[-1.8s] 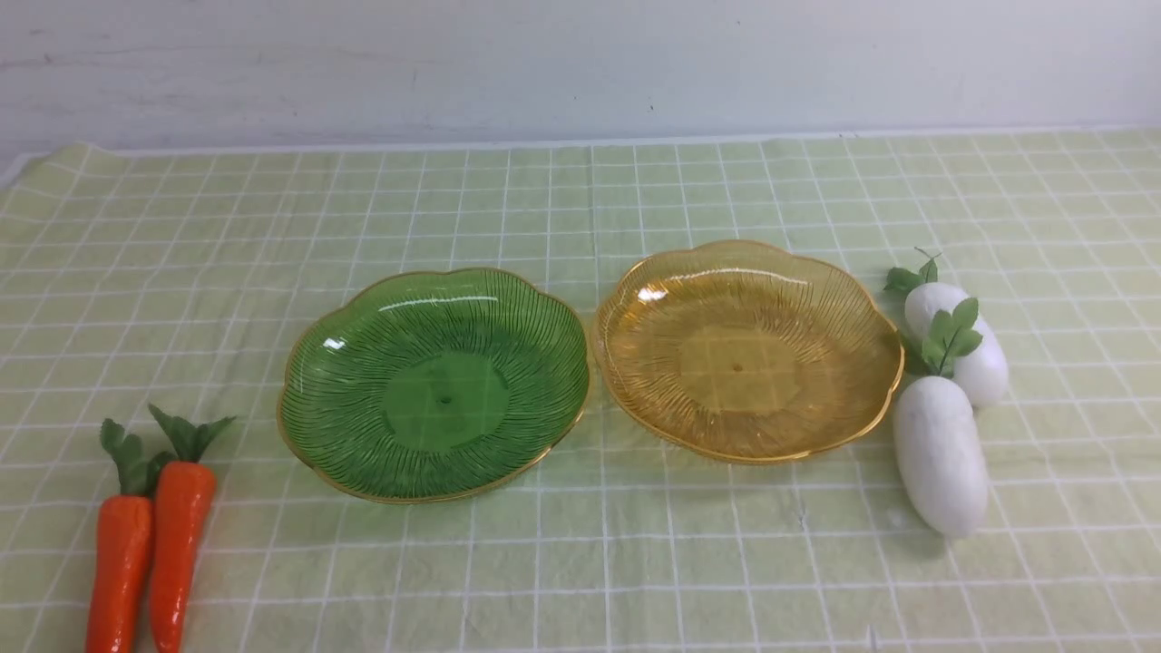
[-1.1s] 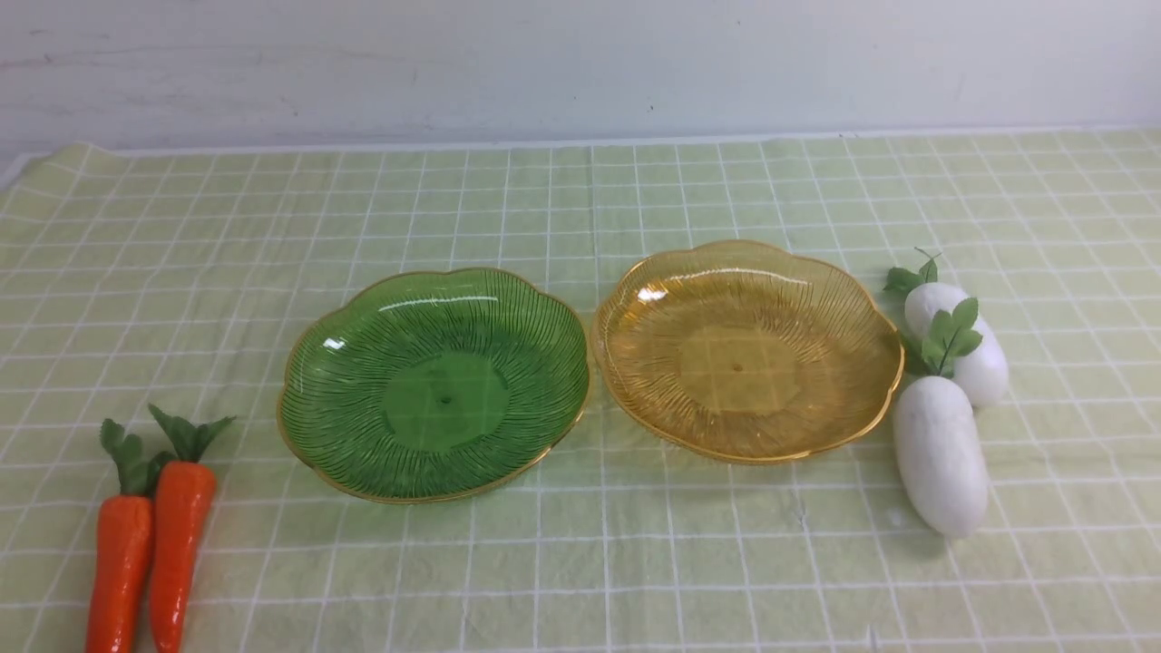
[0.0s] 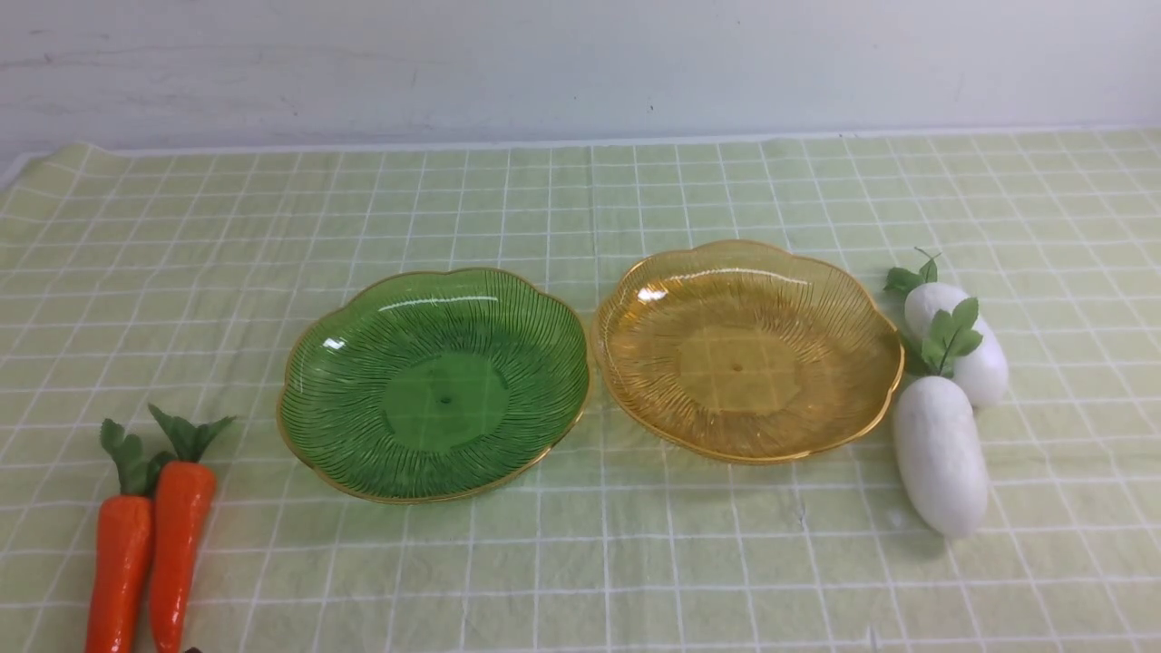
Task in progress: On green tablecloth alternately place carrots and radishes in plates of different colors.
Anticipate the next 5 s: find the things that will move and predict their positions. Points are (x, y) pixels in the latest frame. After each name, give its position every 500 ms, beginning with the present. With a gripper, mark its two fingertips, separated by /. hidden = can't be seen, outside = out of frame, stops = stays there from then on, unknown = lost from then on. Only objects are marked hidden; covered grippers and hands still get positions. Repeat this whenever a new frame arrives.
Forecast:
white radish: (941, 443) (941, 443) (941, 443) (941, 443) (941, 443) (944, 443) (950, 379) (873, 357) (742, 375) (738, 365) (750, 356)
robot's left gripper: outside (204, 634)/(204, 633) outside outside outside outside outside outside stops
robot's right gripper: outside outside outside (997, 536)/(1013, 540) (933, 466)/(994, 458) (914, 507)/(986, 501) (960, 480)/(1025, 469) (805, 373)/(858, 363) (733, 393)/(796, 373) (890, 311)/(975, 287) (950, 374)/(1025, 364)

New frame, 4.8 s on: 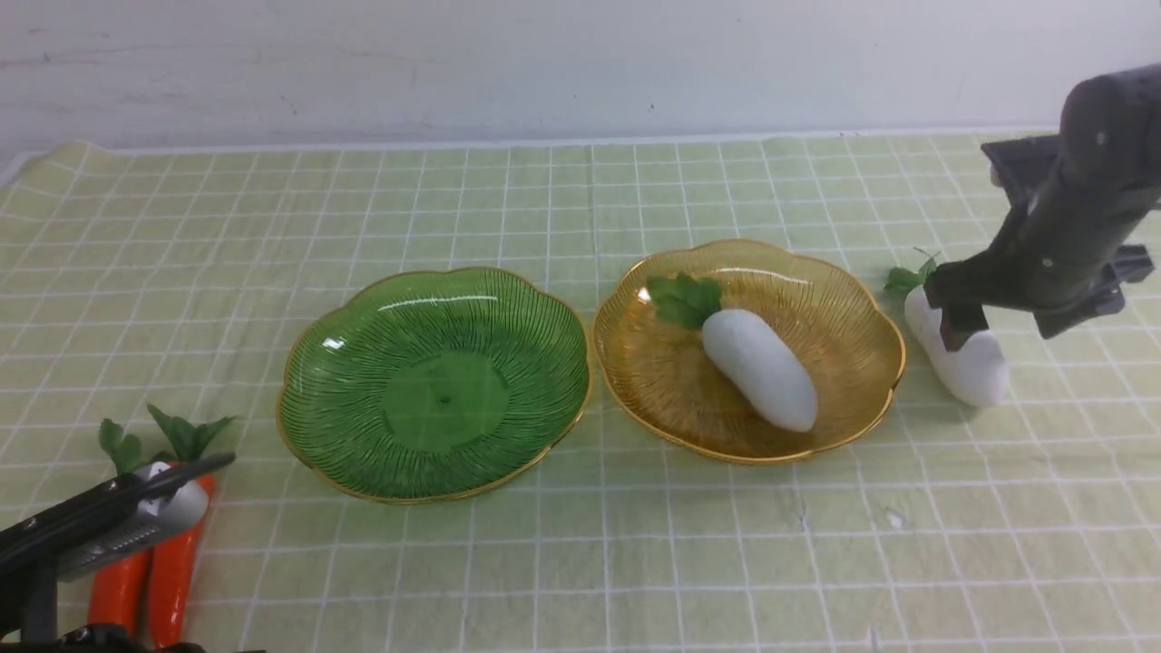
white radish: (747, 357) (755, 354) (749, 357) (727, 372) (718, 377) stops
white radish: (952, 337) (972, 337) (856, 268) (801, 329) (778, 354) stops
robot's left gripper: outside outside outside outside outside (111, 606)/(167, 598) (47, 646)/(109, 637) (80, 617)/(159, 604) (143, 562)/(211, 556) (127, 555)/(194, 547) (75, 566)/(149, 554)
robot's right gripper: (953, 349)/(1036, 337) (969, 390)/(1030, 380) (855, 323)/(911, 317) (797, 391)/(873, 381) (865, 324)/(936, 318) outside outside outside stops

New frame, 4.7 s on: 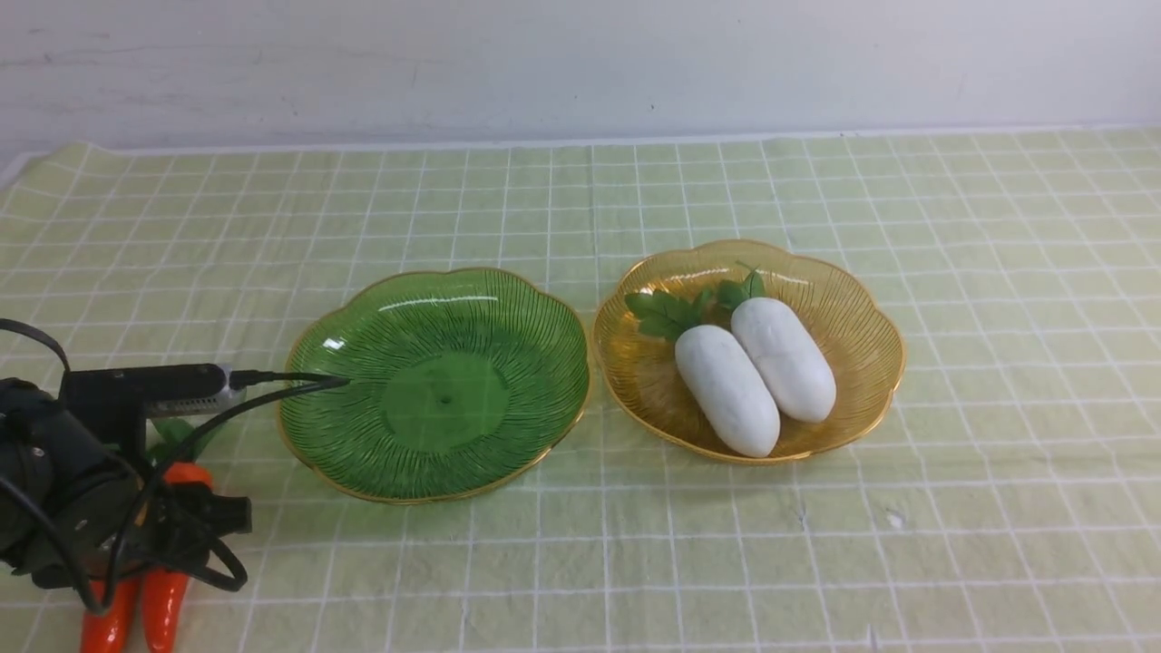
orange carrot: (176, 528) (175, 529) (176, 529) (176, 481) (146, 402) (242, 394) (338, 386) (428, 379) (433, 378) (438, 378) (443, 377)
orange carrot: (116, 551) (112, 553) (108, 555) (89, 561) (56, 566) (56, 566) (56, 566) (56, 566) (59, 567) (61, 567) (73, 558)
robot's left gripper: (121, 556)/(190, 548) (64, 572)/(140, 554) (143, 562)/(210, 544) (191, 559)/(227, 551) (143, 434)/(180, 422) (417, 365)/(441, 352) (463, 363)/(514, 340) (252, 293)/(268, 291) (40, 524)/(56, 521) outside/(83, 518) (30, 567)/(85, 555)

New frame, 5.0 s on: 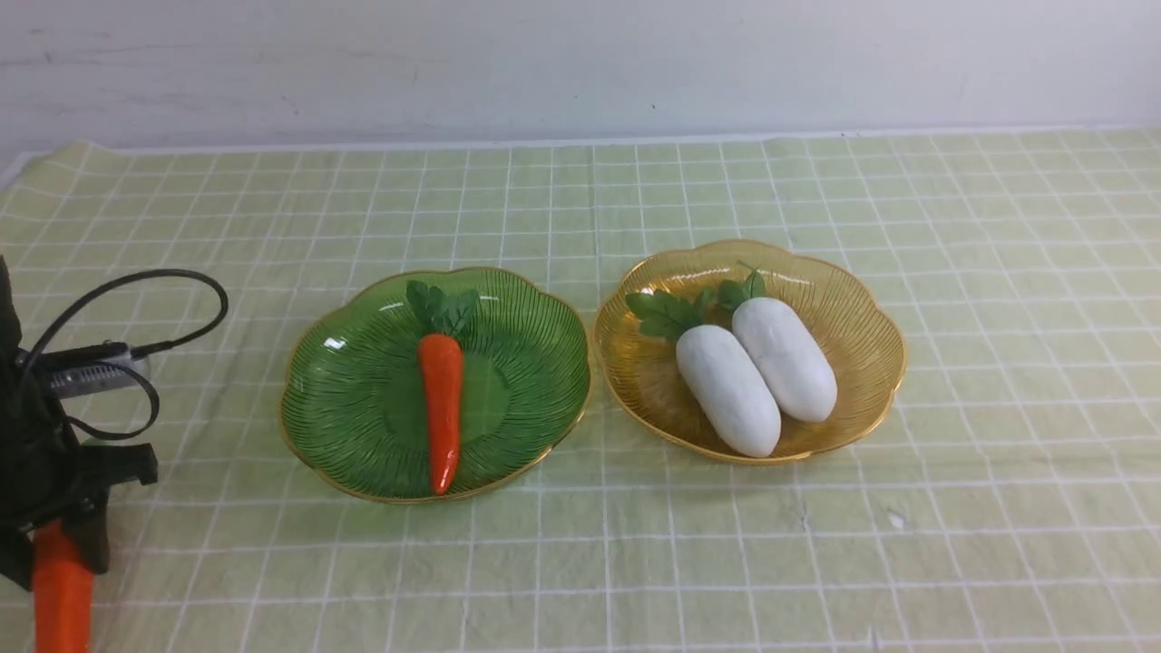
orange carrot: (64, 568) (214, 425) (330, 373) (404, 379) stops
robot's left gripper: (35, 573)/(89, 561) (160, 377)/(210, 365) (332, 355)/(375, 348) (346, 343)/(410, 328) (343, 297)/(345, 297) (239, 299)/(239, 299) (237, 308)/(237, 308) (241, 295)/(241, 295) (241, 297)/(241, 297) (227, 298)/(227, 298) (97, 239)/(97, 239)

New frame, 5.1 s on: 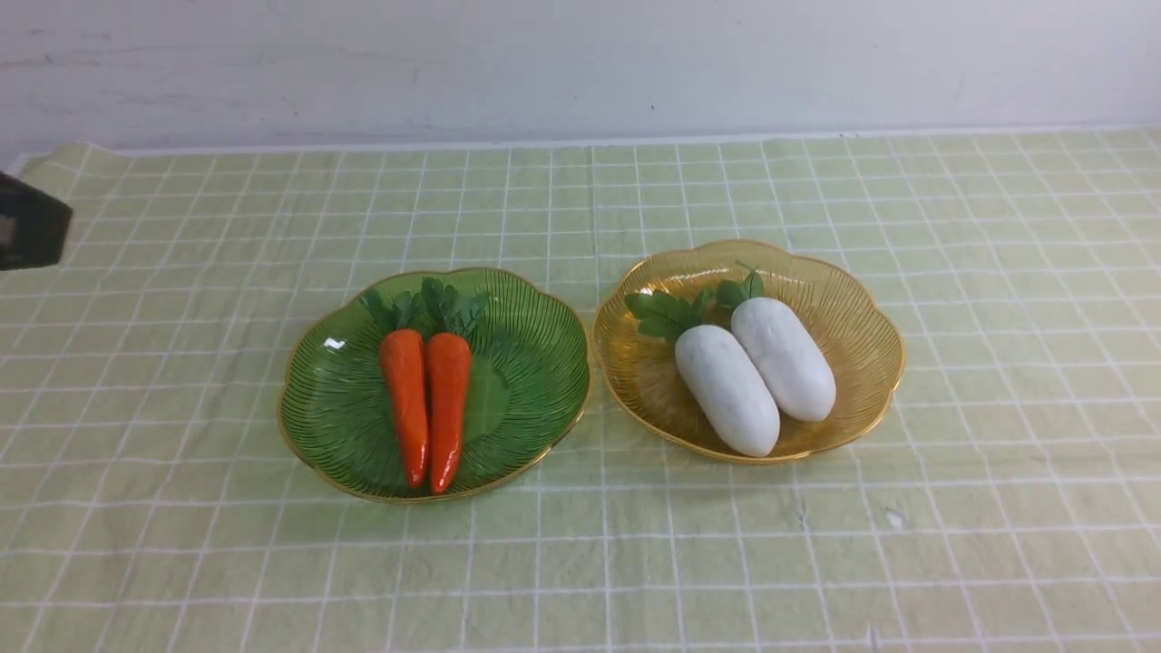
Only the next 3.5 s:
robot's left gripper: (39, 226)/(39, 226) outside (43, 481)/(43, 481) (109, 573)/(109, 573) outside stops

